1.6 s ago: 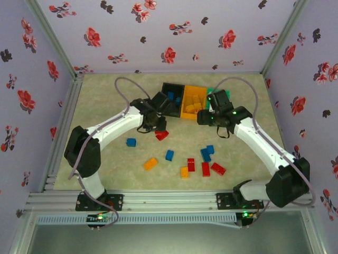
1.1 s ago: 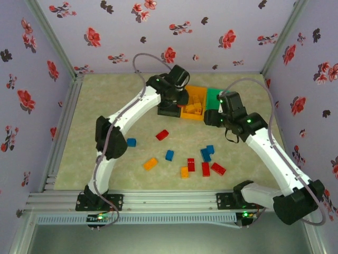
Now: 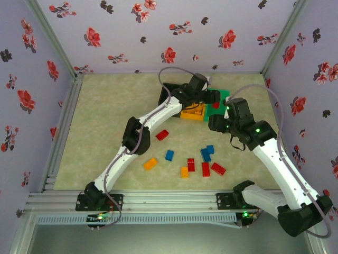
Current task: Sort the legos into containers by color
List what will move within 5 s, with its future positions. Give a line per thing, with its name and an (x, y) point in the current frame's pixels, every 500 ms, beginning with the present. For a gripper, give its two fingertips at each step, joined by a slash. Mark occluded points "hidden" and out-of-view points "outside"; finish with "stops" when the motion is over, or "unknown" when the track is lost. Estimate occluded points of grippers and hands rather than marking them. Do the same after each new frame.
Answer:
red lego brick: (162, 135) (162, 135) (162, 135) (162, 135) (162, 135) (162, 135) (163, 136) hidden hidden hidden (214, 98)
robot's left gripper: (209, 97)/(219, 97) (189, 91)/(200, 91) (148, 116)/(161, 117) (123, 129)/(136, 127) (121, 132)/(135, 129) (120, 133)/(134, 130) stops
robot's right gripper: (213, 120)/(226, 121) (212, 123)/(226, 124) (196, 139)/(208, 138) (168, 139)/(183, 136) (159, 137)/(175, 129) (158, 139)/(172, 131) (159, 139)/(169, 133) (165, 133)/(174, 129) (199, 109)/(209, 108) (213, 102)/(223, 103) (210, 95)/(223, 97)

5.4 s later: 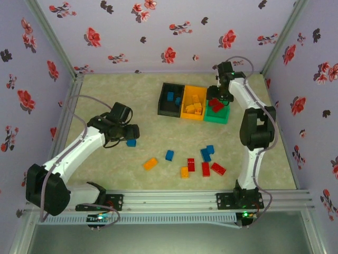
small blue lego brick: (131, 142) (131, 142) (131, 142) (131, 142) (131, 142) (131, 142) (132, 141) (134, 135) hidden hidden hidden
robot's left gripper: (121, 135)/(135, 133) (121, 136)/(135, 134) (122, 137)/(136, 135) (123, 139)/(137, 137) (124, 142)/(138, 141) (126, 143)/(137, 142) (128, 142)/(135, 142) (130, 131)/(138, 131) (140, 108)/(148, 108) (153, 91)/(160, 91) (163, 92)/(170, 92)
robot's right gripper: (211, 98)/(224, 100) (197, 112)/(211, 113) (174, 129)/(188, 128) (169, 133)/(183, 132) (169, 134)/(183, 132) (169, 134)/(183, 132) (169, 133)/(183, 132) (171, 132)/(185, 131) (184, 134)/(198, 134) (191, 135)/(205, 135) (192, 135)/(207, 135)

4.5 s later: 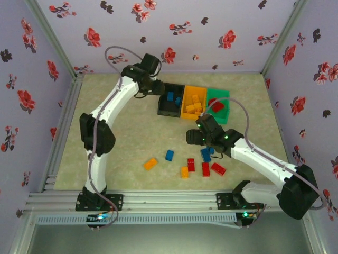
robot's left gripper: (153, 92)/(160, 92) (163, 92)/(170, 92) (161, 93)/(172, 93) (145, 102)/(157, 102) (130, 121)/(143, 121) (129, 122)/(142, 121) (128, 121)/(141, 121) (128, 121)/(141, 121) (127, 121)/(141, 120) (126, 122)/(140, 121) (123, 126)/(137, 125)
robot's right gripper: (190, 135)/(205, 135) (192, 135)/(207, 135) (194, 136)/(208, 136) (192, 137)/(207, 137) (187, 140)/(202, 140) (171, 152)/(186, 151) (164, 153)/(177, 152) (165, 155)/(175, 154) (169, 155)/(175, 154) (170, 135)/(175, 134) (172, 94)/(178, 93)

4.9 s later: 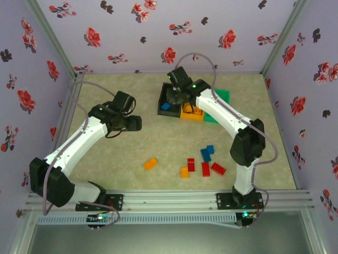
robot's left gripper: (124, 125)/(137, 125) (122, 128)/(136, 127) (122, 130)/(136, 129) (130, 149)/(144, 149) (139, 162)/(152, 166) (145, 161)/(156, 166) (148, 163)/(155, 166) (152, 155)/(157, 157) (161, 117)/(167, 118) (184, 92)/(189, 93) (188, 92)/(197, 93)
robot's right gripper: (172, 97)/(178, 97) (172, 92)/(177, 92) (171, 95)/(181, 95) (179, 100)/(190, 99) (185, 110)/(196, 110) (186, 112)/(198, 112) (188, 112)/(199, 112) (193, 114)/(205, 114) (203, 122)/(217, 123) (206, 125)/(219, 126) (208, 127)/(222, 128)

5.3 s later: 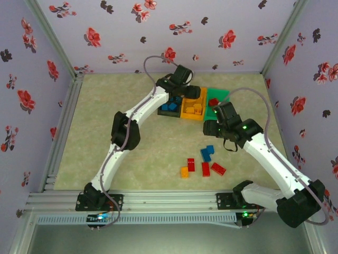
long blue lego brick: (205, 155) (205, 155) (205, 155) (205, 155) (202, 150) (199, 144) (198, 141) hidden (172, 94) (168, 98) (168, 98)
robot's left gripper: (186, 92)/(197, 93) (171, 95)/(183, 97) (158, 113)/(170, 114) (154, 114)/(166, 115) (153, 115)/(165, 116) (151, 116)/(163, 117) (145, 117)/(158, 118) (139, 122)/(152, 122) (138, 124)/(150, 124) (138, 124)/(151, 125) (144, 129)/(157, 130)
robot's right gripper: (208, 127)/(222, 129) (209, 141)/(223, 142) (201, 152)/(214, 152) (200, 155)/(211, 154) (201, 155)/(209, 155) (202, 154)/(207, 154) (188, 128)/(193, 128) (176, 97)/(180, 98) (169, 90)/(178, 91) (174, 97)/(184, 98) (189, 112)/(201, 112)

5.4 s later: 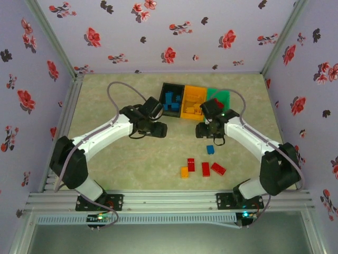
short yellow lego brick: (184, 172) (184, 172) (185, 172) (184, 173) (181, 164) (175, 146) hidden hidden hidden (195, 98) (195, 98)
robot's left gripper: (151, 131)/(163, 133) (173, 157)/(186, 161) (180, 169)/(193, 175) (179, 172)/(189, 177) (177, 169)/(184, 172) (170, 155)/(176, 157) (177, 111)/(182, 112) (189, 99)/(194, 100) (185, 95)/(197, 97) (169, 103)/(182, 104) (157, 115)/(170, 117)
robot's right gripper: (200, 134)/(212, 134) (204, 141)/(216, 141) (205, 139)/(217, 140) (205, 139)/(217, 139) (205, 138)/(218, 139) (207, 137)/(220, 138) (210, 137)/(223, 138) (212, 138)/(225, 140) (213, 140)/(226, 142) (209, 145)/(221, 146) (206, 147)/(216, 148)

